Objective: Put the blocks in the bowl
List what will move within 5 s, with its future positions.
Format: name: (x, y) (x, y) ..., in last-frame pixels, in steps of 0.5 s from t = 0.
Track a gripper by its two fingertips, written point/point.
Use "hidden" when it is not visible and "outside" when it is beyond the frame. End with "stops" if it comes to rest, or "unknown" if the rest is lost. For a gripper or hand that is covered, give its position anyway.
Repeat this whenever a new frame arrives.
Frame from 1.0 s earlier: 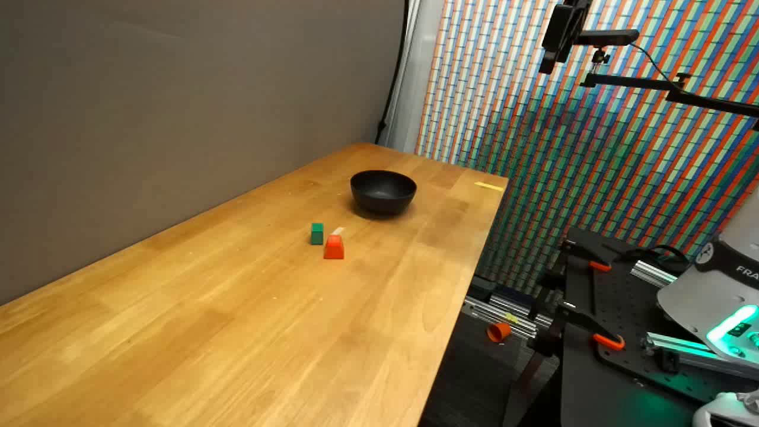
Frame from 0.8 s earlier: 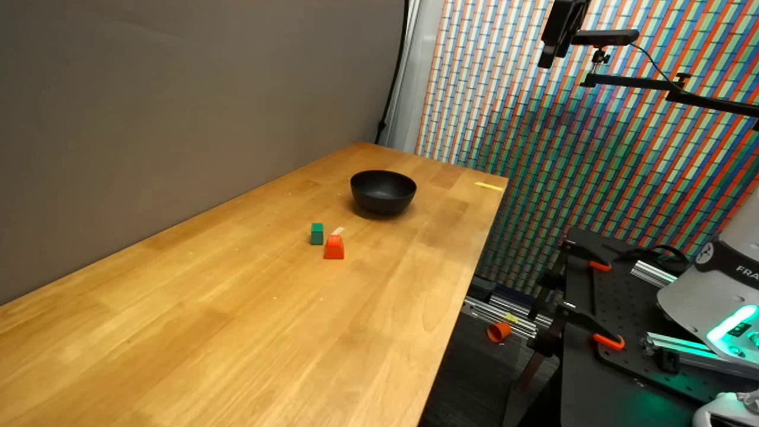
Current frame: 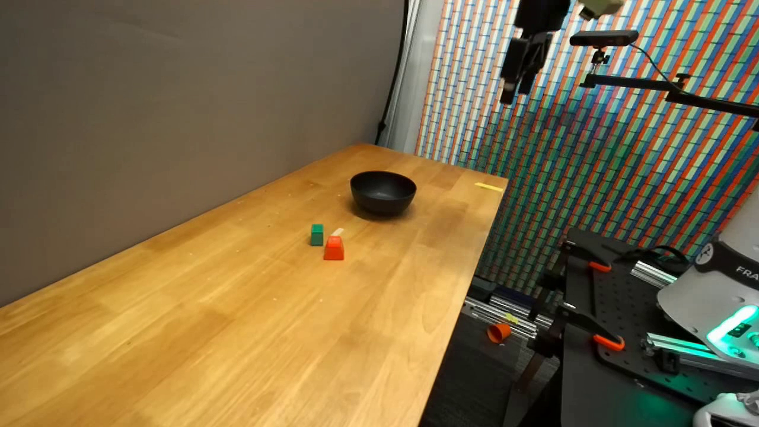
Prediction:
red block: (334, 248) (334, 248) (334, 248) (334, 248) (334, 250) (339, 245) (355, 223) (372, 201) (378, 194) stops
gripper: (523, 93)/(507, 102) (446, 156)/(433, 170) (398, 200)/(387, 221) (362, 223)/(354, 247) (342, 236)/(335, 261) (334, 245)/(331, 258) (361, 176)/(356, 188) (396, 148)/(386, 164) (390, 156)/(370, 178) (354, 188)/(334, 209) (334, 216)/(321, 240)

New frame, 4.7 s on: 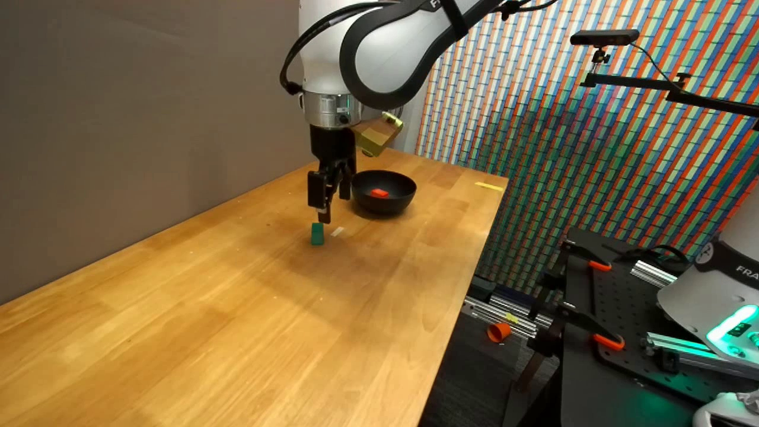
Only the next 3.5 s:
green block: (317, 234) (317, 234) (322, 223) (330, 206) (366, 180) (392, 196) stops
gripper: (344, 199)/(326, 221) (331, 219)/(319, 243) (320, 225)/(314, 246) (329, 213)/(326, 223) (373, 155)/(367, 163) (410, 147)/(395, 164) (450, 131)/(433, 149) (469, 129)/(453, 147)

